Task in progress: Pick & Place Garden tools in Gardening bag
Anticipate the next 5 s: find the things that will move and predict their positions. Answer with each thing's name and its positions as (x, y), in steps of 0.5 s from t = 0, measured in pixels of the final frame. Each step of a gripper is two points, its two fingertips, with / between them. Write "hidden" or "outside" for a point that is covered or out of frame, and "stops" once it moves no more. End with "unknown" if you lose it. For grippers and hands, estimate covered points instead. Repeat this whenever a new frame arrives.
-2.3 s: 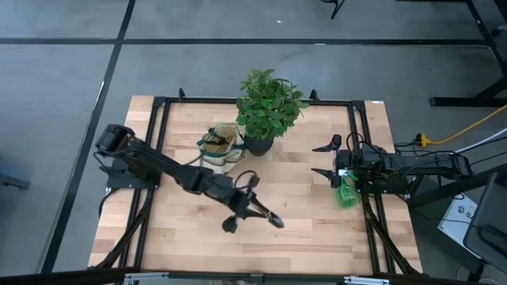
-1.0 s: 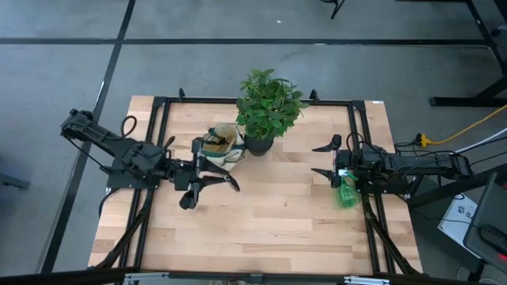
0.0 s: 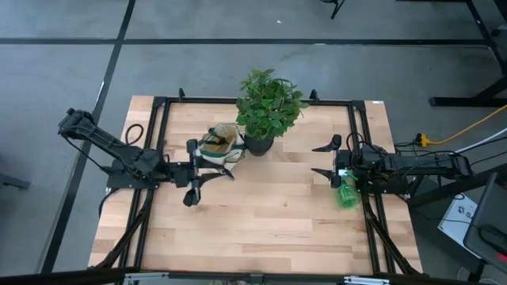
small metal garden trowel: (225, 170) (212, 148) (210, 126) (215, 117) (223, 115) (224, 118) (227, 122) (228, 125) (229, 129) (228, 132) (227, 134)
robot's left gripper: (224, 169)/(224, 173) (211, 149)/(212, 153) (209, 120)/(211, 123) (217, 110)/(220, 112) (223, 115)/(225, 117) (224, 119)/(227, 121) (227, 123)/(229, 125) (228, 126)/(231, 128) (228, 131)/(231, 133) (225, 135)/(228, 137) (225, 136)/(228, 139)

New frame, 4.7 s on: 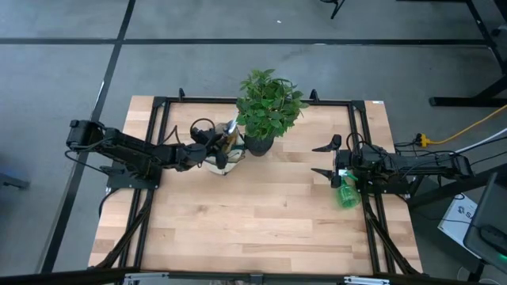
small metal garden trowel: (227, 133) (227, 134) (227, 143) stops
green spray bottle: (346, 190) (346, 190) (346, 190) (346, 190) (346, 190) (346, 190) (346, 190) (346, 190) (346, 190) (346, 190) (330, 186)
robot's left gripper: (225, 136)/(227, 138) (225, 137)/(228, 139) (226, 136)/(230, 140) (238, 148)/(240, 154) (239, 165)/(240, 172) (239, 168)/(239, 174) stops
robot's right gripper: (311, 168)/(312, 151) (311, 169)/(312, 151) (311, 168)/(312, 151) (311, 169)/(312, 151) (312, 167)/(312, 150) (312, 166)/(313, 148) (314, 172)/(312, 154) (318, 186)/(313, 169) (333, 196)/(332, 178) (356, 188)/(354, 169) (351, 199)/(347, 181)

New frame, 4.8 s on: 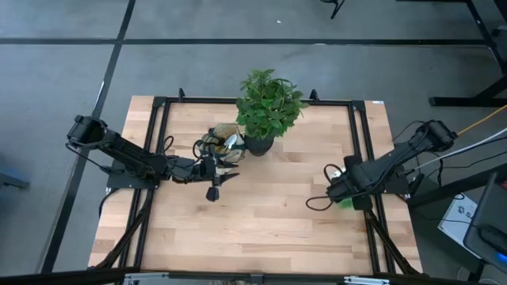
green spray bottle: (346, 190) (312, 181) (306, 178) (297, 177) (283, 180) (269, 187) (255, 194) (247, 198) stops
robot's left gripper: (239, 168)/(239, 174) (239, 169)/(239, 176) (239, 170)/(239, 176) (239, 171)/(239, 177) (239, 171)/(239, 177) (239, 174)/(239, 180) (239, 178)/(238, 184) (243, 176)/(243, 182) (254, 179)/(254, 185) (260, 187)/(260, 192) (260, 187)/(261, 195)
robot's right gripper: (358, 192)/(355, 174) (325, 206)/(319, 189) (316, 193)/(313, 175) (308, 182)/(305, 165) (286, 188)/(282, 171) (259, 199)/(253, 183) (266, 207)/(258, 189) (298, 189)/(294, 170) (315, 199)/(307, 181) (318, 195)/(311, 177) (319, 191)/(311, 174)

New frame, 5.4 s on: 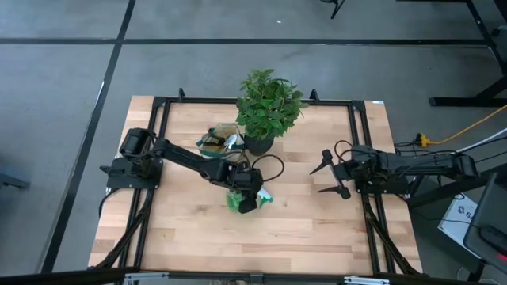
green spray bottle: (247, 198) (237, 199) (234, 200) (234, 200) (233, 199) (232, 198) (229, 195) (226, 190) (224, 185) (223, 183) (219, 176)
robot's left gripper: (254, 186)/(256, 196) (249, 192)/(251, 202) (249, 197)/(250, 206) (240, 191)/(240, 200) (239, 195)/(239, 204) (238, 195)/(237, 204) (235, 189)/(235, 196) (239, 182)/(239, 189) (233, 178)/(234, 185) (228, 172)/(230, 180) (229, 166)/(231, 174)
robot's right gripper: (318, 191)/(310, 174) (317, 192)/(310, 175) (317, 192)/(310, 175) (318, 192)/(310, 175) (318, 192)/(310, 175) (317, 192)/(310, 175) (317, 192)/(310, 175) (312, 183)/(308, 165) (315, 178)/(311, 160) (315, 162)/(317, 145) (315, 162)/(317, 144)

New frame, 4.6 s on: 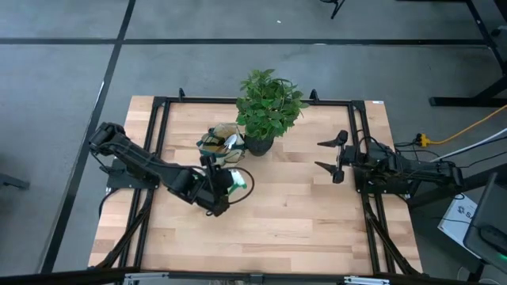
green spray bottle: (223, 182) (219, 175) (216, 167) (213, 158) (214, 144) (220, 138) (225, 139) stops
robot's left gripper: (228, 172)/(230, 180) (229, 163)/(232, 171) (221, 156)/(224, 164) (222, 153)/(223, 162) (222, 137)/(222, 145) (226, 130)/(227, 138) (233, 132)/(234, 140) (237, 135)/(237, 144) (236, 133)/(236, 142) stops

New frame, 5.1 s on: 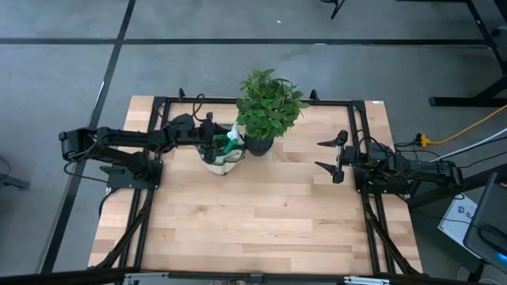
robot's left gripper: (234, 134)/(235, 141) (231, 140)/(232, 146) (231, 136)/(233, 144) (225, 130)/(226, 141) (210, 129)/(211, 143) (197, 137)/(198, 150) (193, 139)/(194, 152) (191, 130)/(194, 142) (189, 126)/(193, 137) stops

